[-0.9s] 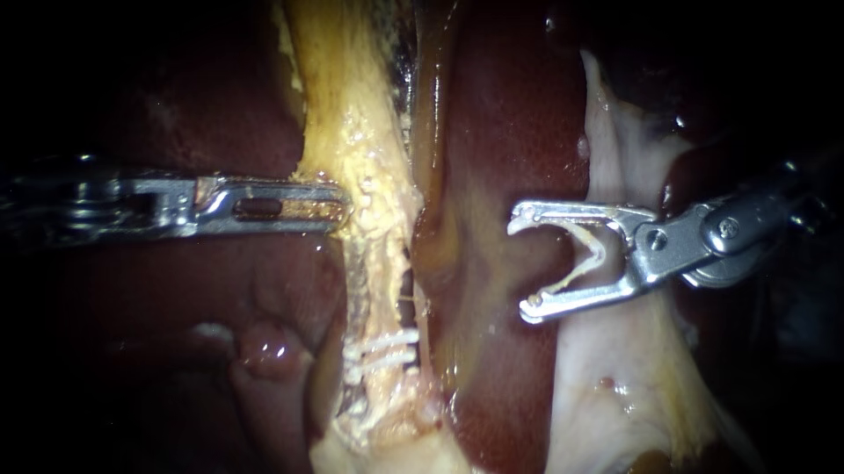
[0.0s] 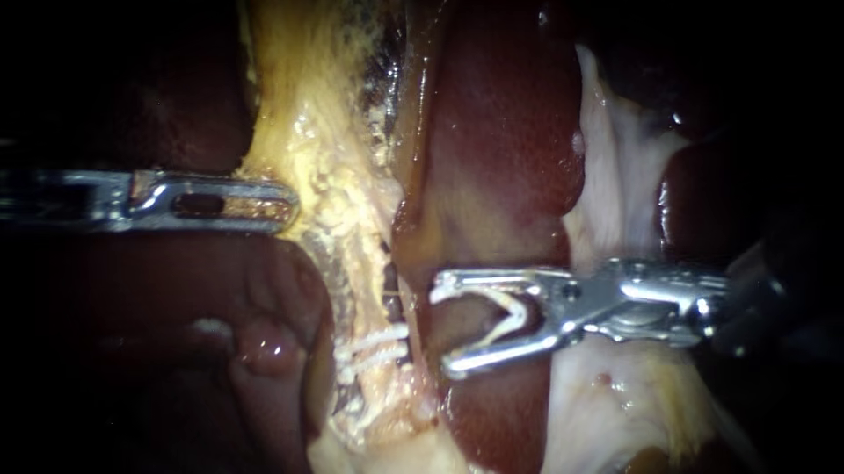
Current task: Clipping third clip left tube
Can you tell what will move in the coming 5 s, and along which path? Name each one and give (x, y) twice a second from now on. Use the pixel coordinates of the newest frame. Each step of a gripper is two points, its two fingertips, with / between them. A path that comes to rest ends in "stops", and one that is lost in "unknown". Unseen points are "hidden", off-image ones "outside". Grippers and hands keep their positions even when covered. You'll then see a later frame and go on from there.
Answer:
white surgical clip: (484, 321) (430, 313) (398, 310) (372, 318) (362, 317) (364, 308) (365, 299) (363, 301) (353, 311) (356, 303) (359, 303)
yellow gallbladder with duct: (340, 178) (325, 178) (319, 178) (317, 179) (313, 177) (308, 174) (303, 171) stops
left gripper: (298, 207)/(297, 217) (267, 205)/(266, 215) (259, 206)/(258, 217) (257, 206)/(255, 216) (248, 199)/(247, 210) (236, 188)/(234, 199) (223, 178)/(222, 188) (220, 178)/(219, 188) (213, 172)/(212, 182) stops
right gripper: (434, 282)/(446, 370) (387, 278)/(396, 354) (363, 278)/(364, 348) (345, 286)/(339, 358) (337, 285)/(331, 357) (337, 277)/(334, 347) (336, 270)/(338, 337) (333, 271)/(336, 337) (324, 282)/(324, 350) (328, 274)/(324, 339) (330, 277)/(330, 337)

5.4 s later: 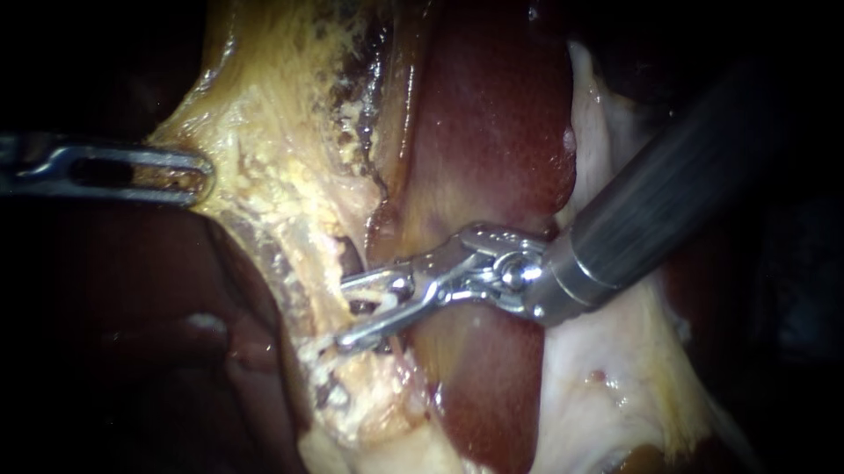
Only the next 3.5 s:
white surgical clip: (359, 311) (357, 303) (355, 295) (353, 287) (350, 280) (349, 284) (326, 303) (304, 308)
right gripper: (330, 287)/(335, 344) (330, 280)/(332, 335) (330, 274)/(329, 326) (328, 265)/(325, 318) (326, 255)/(320, 310) (324, 257)/(318, 316) (293, 282)/(296, 338) (260, 295)/(277, 342)

